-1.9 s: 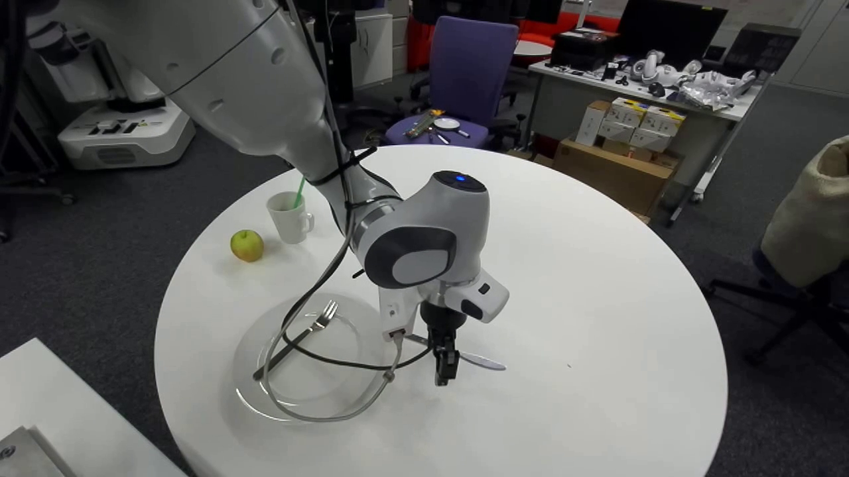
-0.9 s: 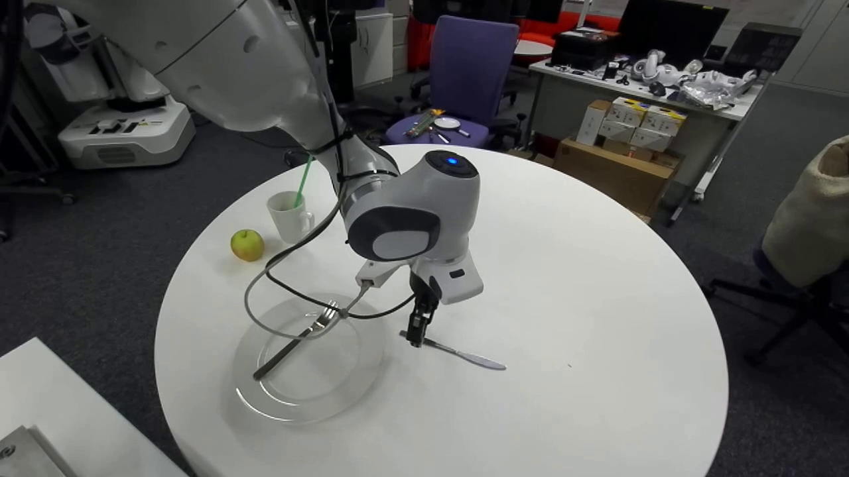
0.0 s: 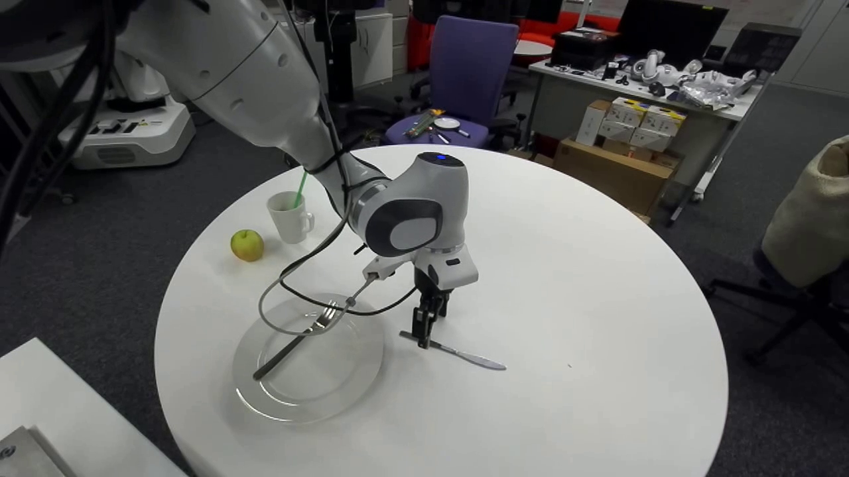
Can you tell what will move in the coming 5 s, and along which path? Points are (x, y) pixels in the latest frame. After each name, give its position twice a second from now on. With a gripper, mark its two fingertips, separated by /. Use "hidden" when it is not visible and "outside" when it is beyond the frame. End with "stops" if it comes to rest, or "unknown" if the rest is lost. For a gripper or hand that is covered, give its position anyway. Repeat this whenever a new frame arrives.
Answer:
silver table knife: (452, 351) (452, 351) (452, 351) (452, 351) (452, 351) (453, 351) (457, 342) (462, 334) (461, 333) (458, 331) (454, 327)
gripper: (426, 347)/(441, 317) (428, 350)/(442, 321) (429, 372)/(442, 337) (433, 389)/(444, 348) (419, 366)/(430, 328) (416, 349)/(422, 329) (421, 332)/(422, 327) (424, 328)/(425, 323) (435, 335)/(435, 330) (427, 338)/(426, 334) (425, 335)/(422, 331)

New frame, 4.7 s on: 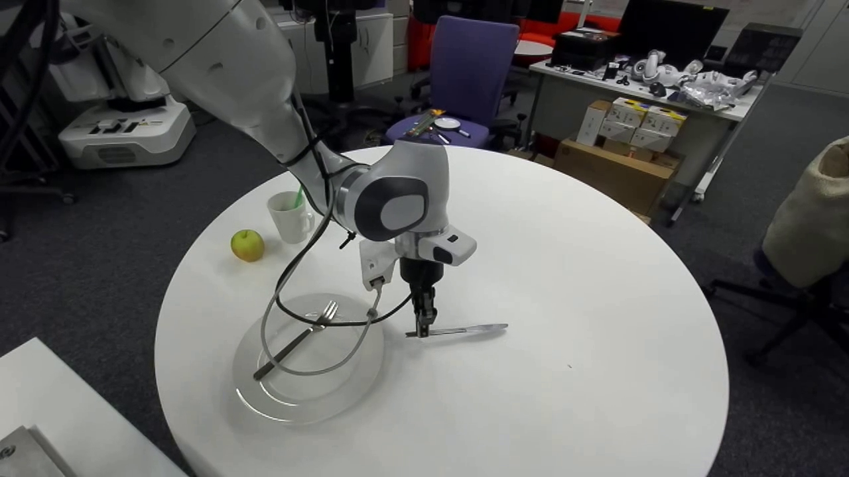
silver table knife: (456, 330) (455, 325) (459, 321) (460, 319) (463, 295) (434, 249) (367, 267) (347, 285) (351, 302) (342, 317) (335, 327)
gripper: (424, 336)/(423, 332) (427, 334)/(424, 330) (431, 330)/(428, 327) (432, 330)/(429, 327) (436, 306)/(433, 303) (416, 264)/(412, 261) (351, 286)/(345, 283) (323, 314)/(317, 312) (332, 325)/(327, 321) (314, 343)/(310, 338) (310, 352)/(306, 348)

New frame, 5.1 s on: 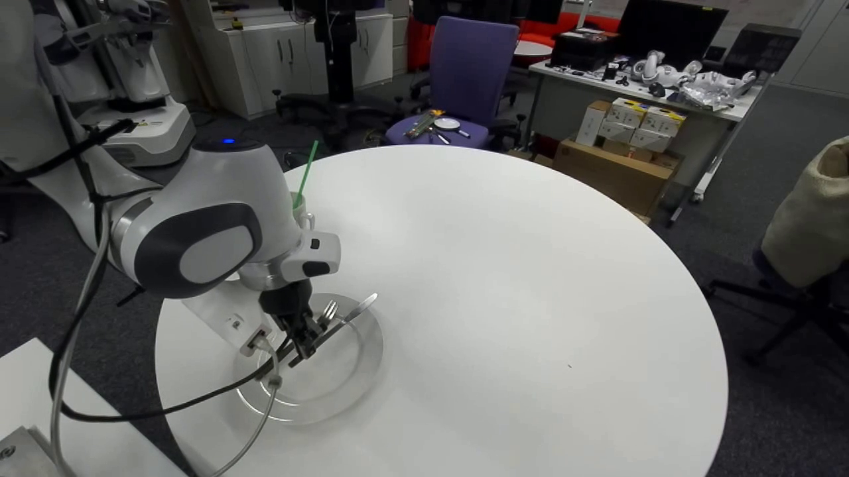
silver table knife: (333, 330) (330, 330) (328, 332) (324, 337) (320, 342) stops
gripper: (311, 353)/(306, 350) (311, 350)/(307, 347) (306, 354)/(301, 351) (301, 359)/(296, 356) (296, 367)/(292, 364) (295, 372)/(291, 369) (296, 375)/(292, 371) (303, 371)/(295, 365) (316, 362)/(287, 345) (340, 293)/(301, 275) (295, 309)/(255, 281)

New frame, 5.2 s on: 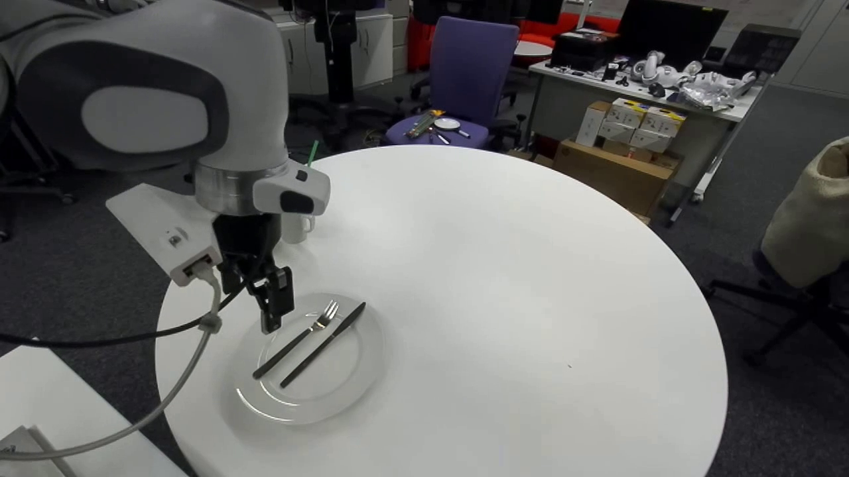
gripper: (274, 329)/(237, 294) (267, 329)/(231, 289) (267, 329)/(231, 289) (285, 328)/(251, 291) (312, 361)/(284, 327) (333, 370)/(307, 339) (340, 369)/(313, 338) (341, 380)/(315, 346) (338, 388)/(313, 354) (340, 384)/(314, 351) (337, 375)/(310, 345)

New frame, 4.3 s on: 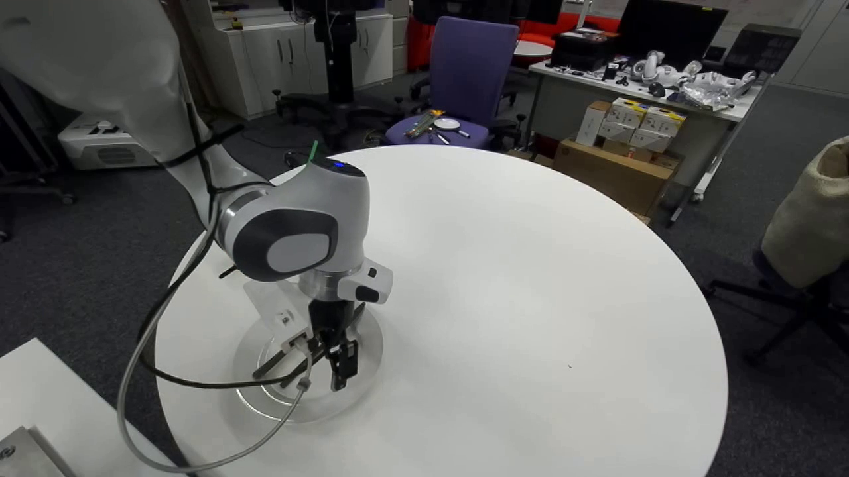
gripper: (339, 387)/(314, 353) (338, 380)/(312, 348) (339, 368)/(311, 339) (335, 362)/(313, 342) stops

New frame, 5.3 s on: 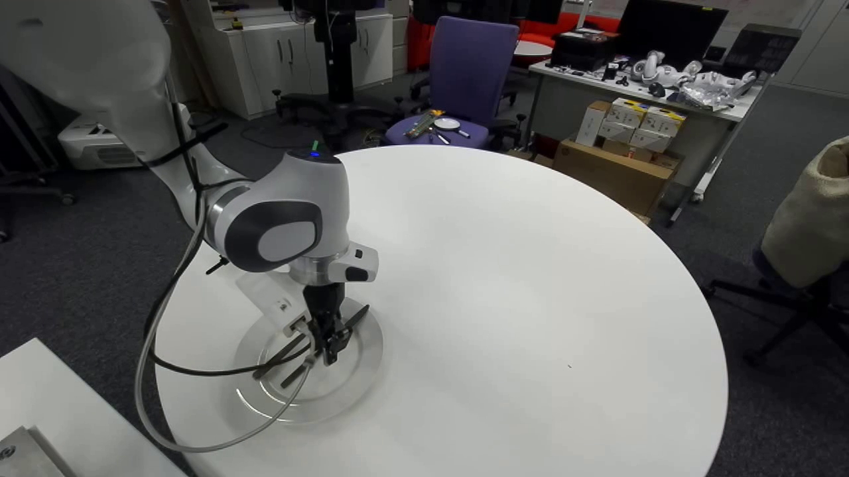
gripper: (332, 362)/(318, 349) (331, 363)/(317, 350) (330, 362)/(315, 350) (324, 360)/(310, 349) (319, 356)/(316, 354) (320, 356)/(317, 353) (332, 346)/(330, 344) (356, 347)/(347, 339) (364, 348)/(335, 324) (348, 352)/(314, 324) (342, 352)/(311, 325)

